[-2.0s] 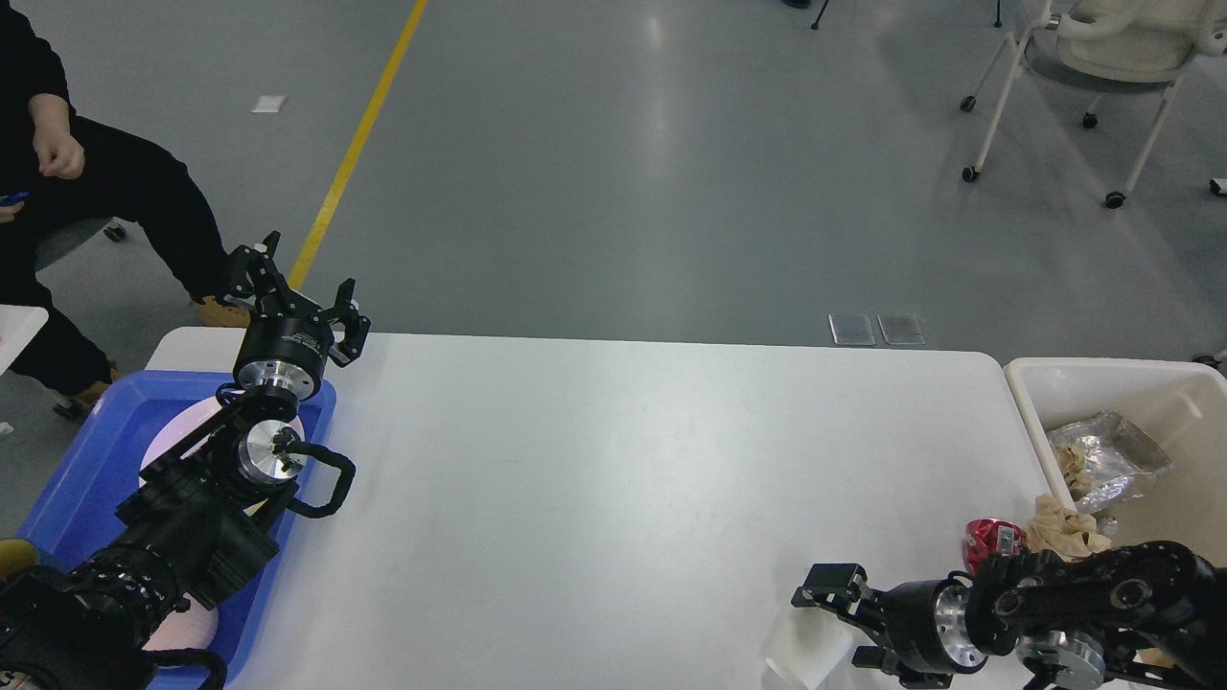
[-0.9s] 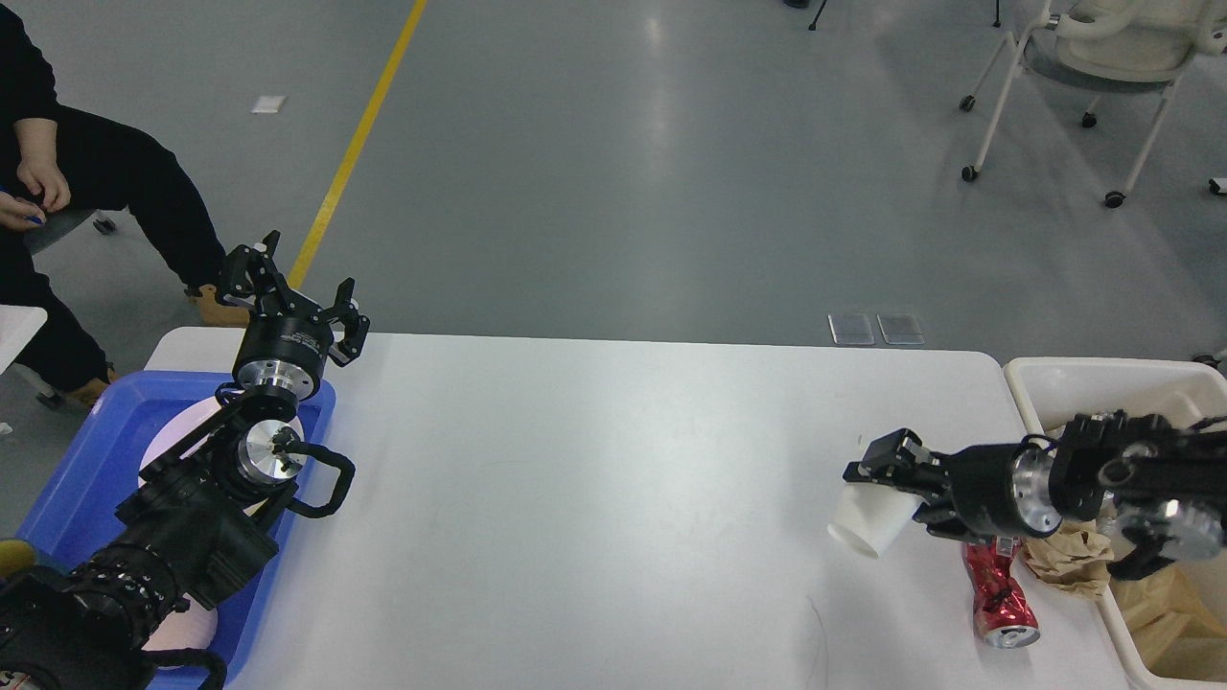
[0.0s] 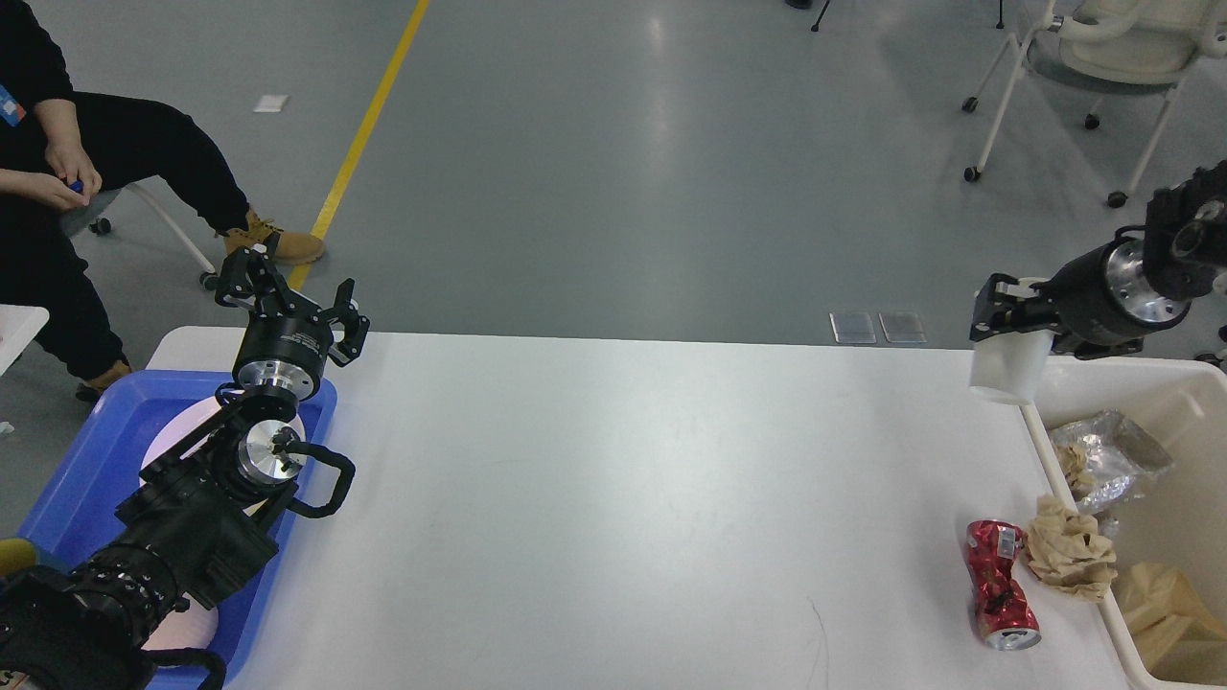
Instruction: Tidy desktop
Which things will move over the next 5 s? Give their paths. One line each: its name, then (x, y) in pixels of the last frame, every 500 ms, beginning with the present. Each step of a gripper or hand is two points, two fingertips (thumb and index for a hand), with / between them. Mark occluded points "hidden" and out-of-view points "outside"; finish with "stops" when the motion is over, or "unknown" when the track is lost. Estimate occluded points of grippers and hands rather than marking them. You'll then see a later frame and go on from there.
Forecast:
white paper cup: (1010, 357) (1142, 395) (1122, 433) hidden hidden hidden hidden hidden hidden hidden hidden
crumpled brown paper ball: (1068, 546) (1068, 546) (1068, 546) (1068, 546) (1068, 546) (1068, 546) (1068, 547) (1077, 567) (1072, 575) (1061, 535) (988, 346)
hand on the left: (77, 190)/(88, 201) (110, 192)/(125, 204) (117, 187)/(127, 201) (135, 128)/(133, 145) outside outside outside outside outside outside outside
hand on the right: (61, 182)/(84, 195) (95, 176)/(112, 189) (102, 152)/(124, 169) (110, 69)/(133, 85) (163, 25)/(186, 38) outside outside outside outside outside outside
robot's right gripper: (1002, 342)/(1002, 342) (1099, 391)/(1151, 411) (1107, 392)/(1189, 427) (1020, 284)/(1090, 323) (785, 373)/(862, 411) (968, 440)/(1048, 474) (1049, 497)/(1133, 531) (1040, 529)/(1120, 569) (1066, 560)/(1066, 560) (1096, 529)/(1096, 529) (940, 310)/(940, 310)

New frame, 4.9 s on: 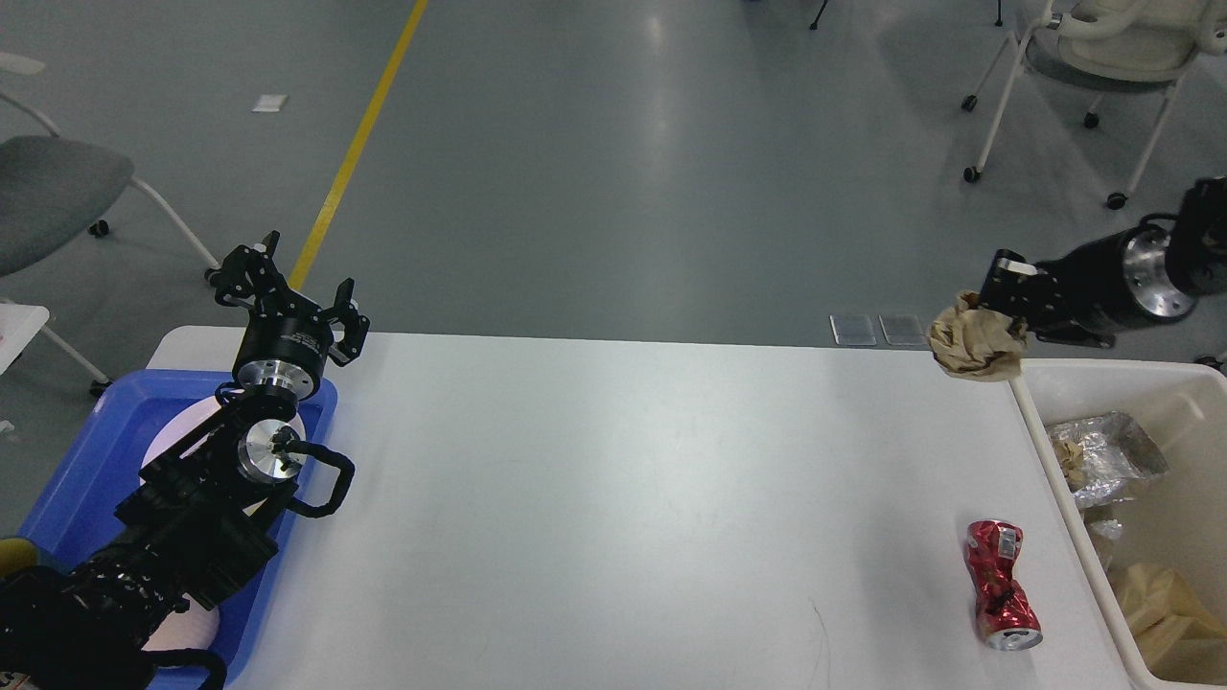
crumpled brown paper ball: (976, 339) (1078, 397) (1181, 455) (1217, 481) hidden hidden hidden hidden hidden hidden hidden
crushed red can: (999, 583) (999, 583) (999, 583) (999, 583) (999, 583) (999, 583) (999, 583) (999, 583) (998, 583) (988, 584) (911, 375)
robot's right gripper: (982, 323)/(982, 323) (863, 355)/(863, 355) (1176, 419)/(1176, 419) (1213, 450)/outside (1162, 342)/outside (898, 208)/(967, 260) (922, 450)/(1005, 490) (955, 551)/(1034, 578) (991, 598)/(991, 598) (985, 591)/(985, 591) (914, 386)/(914, 386)

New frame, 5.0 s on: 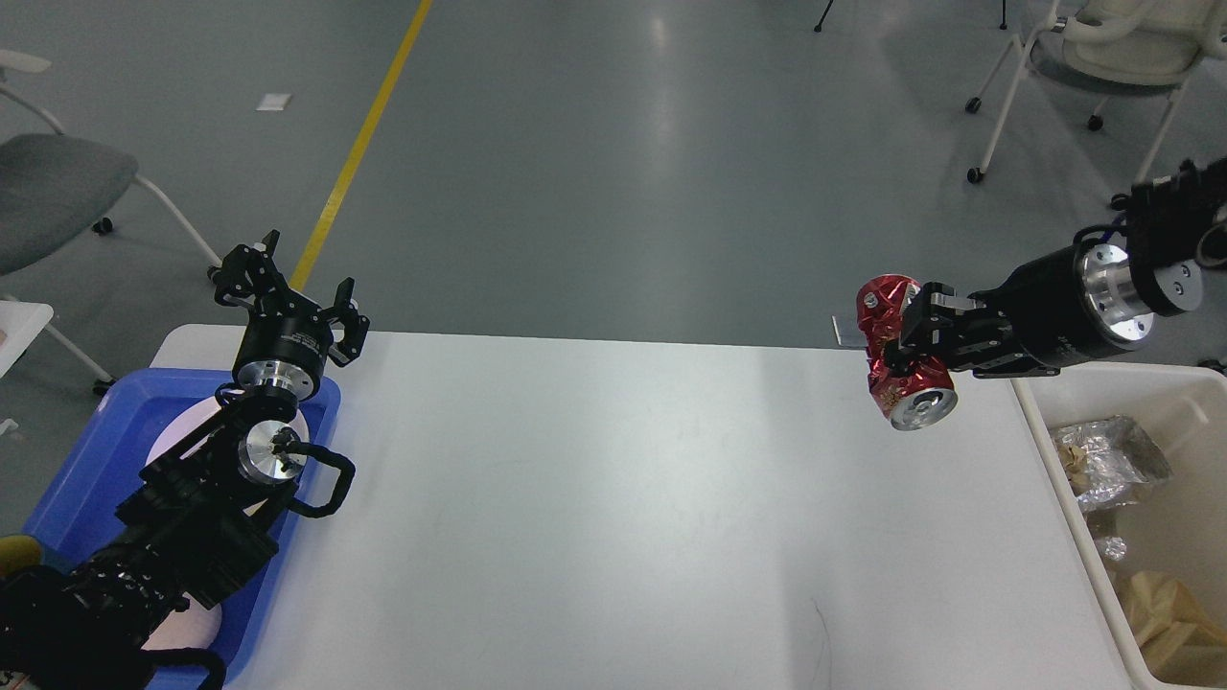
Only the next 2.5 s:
crushed red can: (903, 353) (1075, 337) (1208, 440) (1106, 545) (1106, 554) hidden
robot's right gripper: (900, 369)/(900, 369) (1053, 346)/(1053, 346) (1184, 428)/outside (1170, 430)/outside (1087, 194)/(1071, 268) (947, 126)/(880, 179)

